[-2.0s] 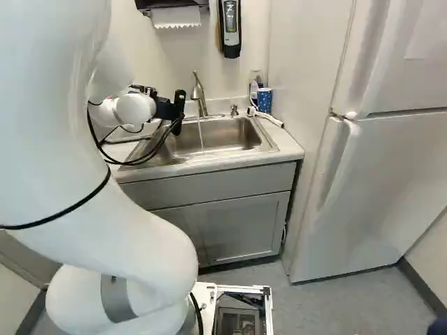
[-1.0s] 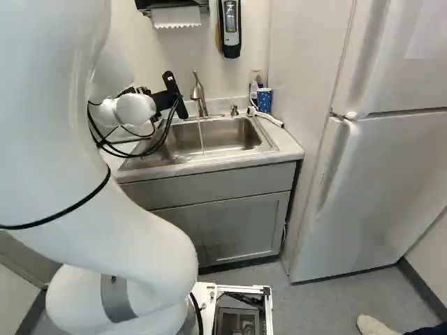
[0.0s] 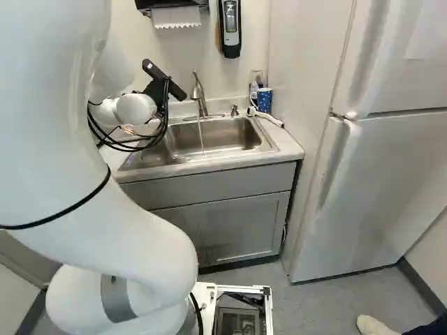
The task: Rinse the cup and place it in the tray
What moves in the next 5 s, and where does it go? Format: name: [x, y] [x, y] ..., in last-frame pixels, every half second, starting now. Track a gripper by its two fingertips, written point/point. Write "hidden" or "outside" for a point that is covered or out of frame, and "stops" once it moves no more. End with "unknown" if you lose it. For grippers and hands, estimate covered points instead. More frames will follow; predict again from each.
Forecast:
dark blue cup: [149, 105] [150, 106] [150, 106] [151, 107] [148, 106] [143, 105] [138, 105] [139, 109] [140, 113] stops
black two-finger gripper: [141, 100]/[158, 110] [140, 102]/[159, 108] [141, 104]/[160, 107] [141, 105]/[161, 105] [139, 106]/[158, 104] [133, 105]/[153, 103] [128, 105]/[147, 103] [129, 109]/[149, 107] [130, 113]/[150, 111] [127, 116]/[153, 113] [123, 115]/[157, 110]

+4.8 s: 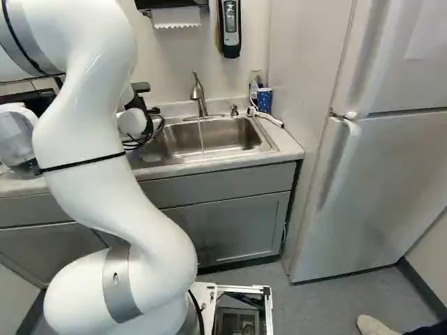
black two-finger gripper: [124, 117]/[156, 112] [122, 112]/[158, 107] [120, 107]/[156, 102] [119, 102]/[155, 97] [120, 97]/[157, 92] [122, 91]/[159, 87] [126, 84]/[163, 80] [132, 77]/[169, 73] [141, 70]/[178, 66] [151, 66]/[188, 63] [160, 62]/[197, 59]

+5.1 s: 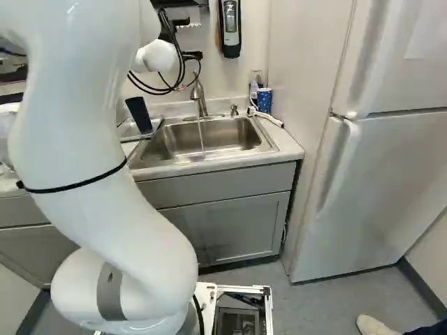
black two-finger gripper: [162, 61]/[199, 59] [166, 64]/[202, 61] [162, 65]/[198, 62] [160, 66]/[196, 64] [159, 70]/[195, 67] [159, 72]/[195, 69] [158, 74]/[194, 71] [157, 75]/[194, 72] [157, 75]/[193, 72] [157, 71]/[194, 68] [161, 72]/[199, 69]

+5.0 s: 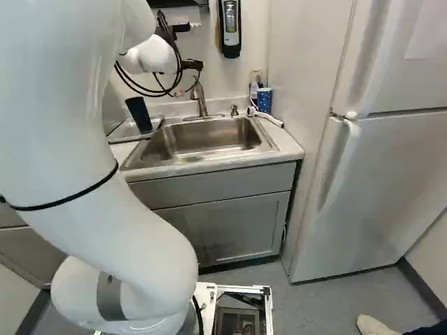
dark blue cup: [140, 114] [140, 114] [140, 114] [140, 114] [140, 114] [140, 114] [140, 114] [140, 114] [141, 114] [144, 112] [150, 109]
black two-finger gripper: [161, 72]/[199, 69] [166, 73]/[205, 70] [170, 80]/[209, 77] [176, 98]/[212, 94] [177, 113]/[213, 112] [178, 118]/[213, 116] [178, 123]/[214, 120] stops

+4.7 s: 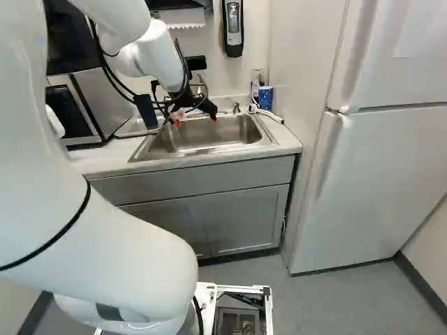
dark blue cup: [147, 111] [153, 108] [159, 105] hidden hidden hidden hidden hidden hidden hidden [193, 96]
metal faucet handle: [200, 79] [205, 78] [209, 76] [216, 76] [224, 75] [232, 74] [236, 73] stops

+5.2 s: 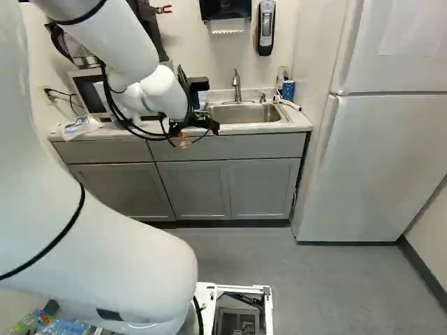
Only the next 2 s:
black two-finger gripper: [182, 135]/[216, 133] [181, 142]/[217, 140] [181, 149]/[218, 147] [181, 156]/[219, 154] [182, 161]/[220, 158]

